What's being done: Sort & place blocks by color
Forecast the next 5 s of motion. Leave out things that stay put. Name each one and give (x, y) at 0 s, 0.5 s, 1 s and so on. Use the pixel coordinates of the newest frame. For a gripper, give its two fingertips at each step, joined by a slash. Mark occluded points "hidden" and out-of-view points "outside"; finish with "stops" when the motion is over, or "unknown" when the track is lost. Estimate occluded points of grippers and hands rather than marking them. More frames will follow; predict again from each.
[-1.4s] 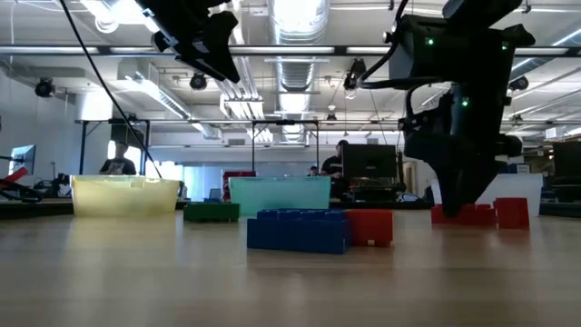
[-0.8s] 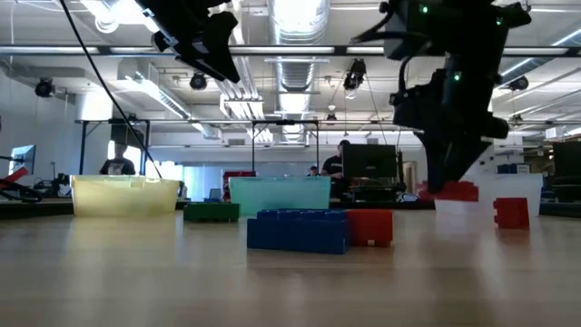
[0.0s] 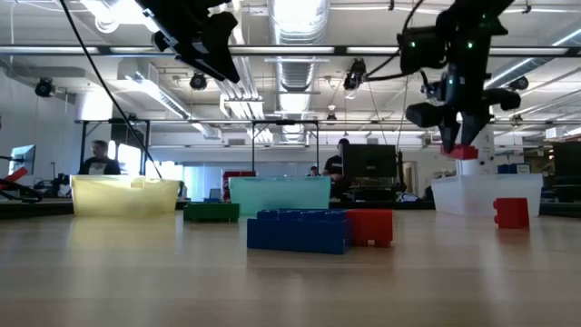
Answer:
long red block: (459, 153) (464, 169) (468, 185) (472, 201) stops
blue block: (300, 226) (300, 226) (300, 226) (300, 226) (300, 226) (300, 226) (300, 226) (300, 226) (290, 223) (285, 221) (286, 221)
robot's left gripper: (223, 76)/(235, 78) (223, 76)/(235, 78) (223, 76)/(235, 78) (223, 76)/(235, 78) (222, 81)/(234, 83) (228, 85)/(239, 80) (268, 127)/(271, 117) (322, 177)/(325, 172) (299, 198)/(306, 205) (289, 177)/(292, 178) (279, 205)/(279, 208)
robot's right gripper: (449, 143)/(461, 140) (456, 167)/(468, 165) (448, 181)/(465, 177) (431, 147)/(453, 145) (413, 112)/(429, 114) (403, 112)/(408, 114) (375, 86)/(373, 88) (375, 81)/(371, 86) (375, 82)/(371, 86) (375, 82)/(371, 86) (378, 90)/(375, 94)

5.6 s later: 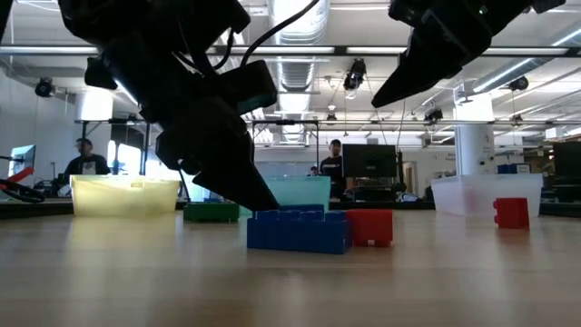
blue block: (288, 220) (289, 147) (290, 74) (290, 2) (294, 4) (299, 20) (303, 91) (297, 150) (296, 174) hidden hidden
robot's left gripper: (275, 210)/(275, 213) (298, 88)/(300, 85) (287, 7)/outside outside outside (278, 2)/outside outside outside outside outside (220, 4)/outside
robot's right gripper: (379, 98)/(376, 102) (362, 50)/(358, 62) outside/(345, 22) outside outside outside/(306, 1) (294, 74)/(298, 74) (299, 154)/(302, 151) (301, 169)/(306, 165) (307, 154)/(311, 152) (331, 104)/(332, 106)

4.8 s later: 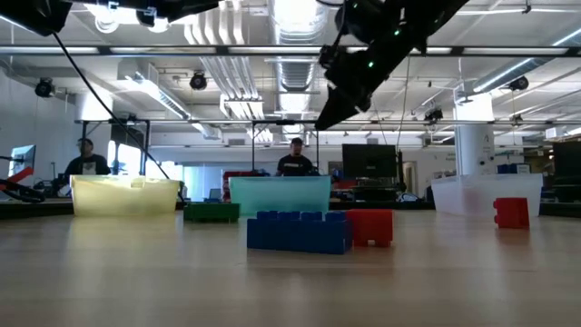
robot's left gripper: (218, 1)/outside (224, 11)/(235, 2) (228, 31)/(239, 15) (217, 109)/(230, 100) (221, 175)/(224, 183) (215, 190)/(216, 196) (214, 200)/(214, 200) (228, 186)/(228, 186) (222, 191)/(224, 193) (224, 189)/(226, 196) (226, 207)/(227, 217)
robot's right gripper: (320, 122)/(322, 122) (351, 82)/(350, 85) (377, 90)/(375, 93) (375, 93)/(373, 95) (378, 98)/(376, 100) (379, 100)/(377, 103) (377, 99)/(375, 102) (378, 100)/(376, 103) (378, 100)/(376, 103) (378, 100)/(376, 103) (382, 108)/(380, 110)

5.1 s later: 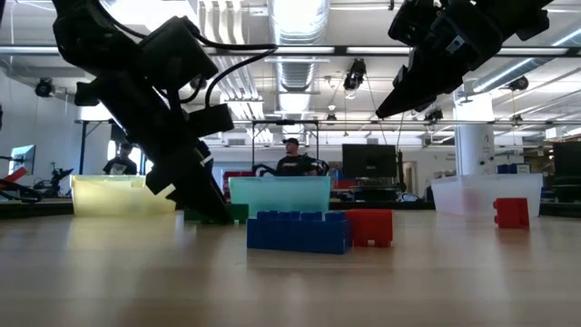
green block: (222, 213) (237, 182) (215, 144) (150, 145) (132, 168) (124, 185) hidden hidden hidden hidden hidden
robot's left gripper: (226, 208)/(227, 216) (234, 198)/(235, 200) (222, 130)/(227, 131) (144, 142)/(156, 144) (128, 165)/(140, 167) (117, 176)/(129, 180) (115, 177)/(132, 183) (130, 175)/(147, 178) (158, 155)/(173, 155) (196, 128)/(201, 121) (245, 122)/(244, 110)
robot's right gripper: (382, 108)/(380, 110) (382, 107)/(380, 110) (382, 107)/(380, 110) (382, 109)/(380, 111) (382, 109)/(380, 111) (382, 109)/(380, 111) (382, 108)/(380, 110) (382, 108)/(380, 110) (381, 108)/(379, 110) (381, 107)/(379, 109) (382, 76)/(379, 80)

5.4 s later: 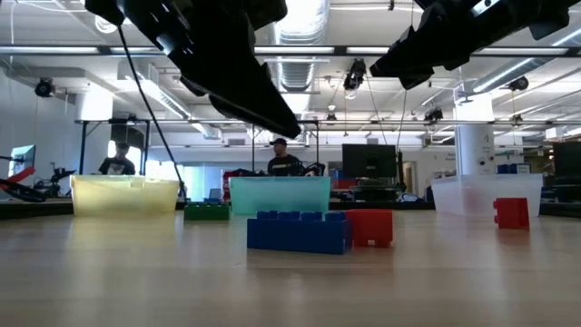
blue block: (299, 233) (299, 233) (299, 233) (298, 232) (295, 225) (281, 167) (286, 98) (285, 130) (276, 162) (276, 189) (278, 206)
robot's left gripper: (293, 131)/(288, 122) (297, 165)/(289, 167) (306, 200)/(295, 214) (319, 222)/(310, 236) (314, 226)/(310, 234) (293, 160)/(288, 162) (299, 95)/(296, 98) (290, 128)/(289, 131) (279, 162)/(278, 164) (278, 171)/(278, 175) (279, 161)/(279, 164)

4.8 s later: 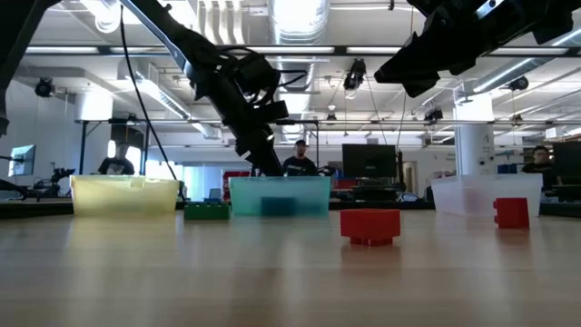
square red block: (512, 213) (512, 213) (512, 213) (512, 213) (512, 213) (512, 213) (512, 213) (512, 213) (508, 209) (484, 183) (448, 142)
robot's left gripper: (278, 170)/(278, 174) (276, 130)/(277, 129) (279, 67)/(281, 59) (255, 51)/(257, 41) (254, 50)/(256, 39) (248, 63)/(251, 54) (247, 65)/(250, 58) stops
robot's right gripper: (383, 70)/(379, 74) (383, 70)/(379, 74) (384, 72)/(381, 77) (443, 96)/(439, 104) (574, 151)/(573, 154) (551, 162)/(559, 165) (516, 195)/(527, 194) (515, 224)/(526, 218) (513, 220)/(519, 217) (491, 196)/(498, 196) (435, 134)/(441, 133)

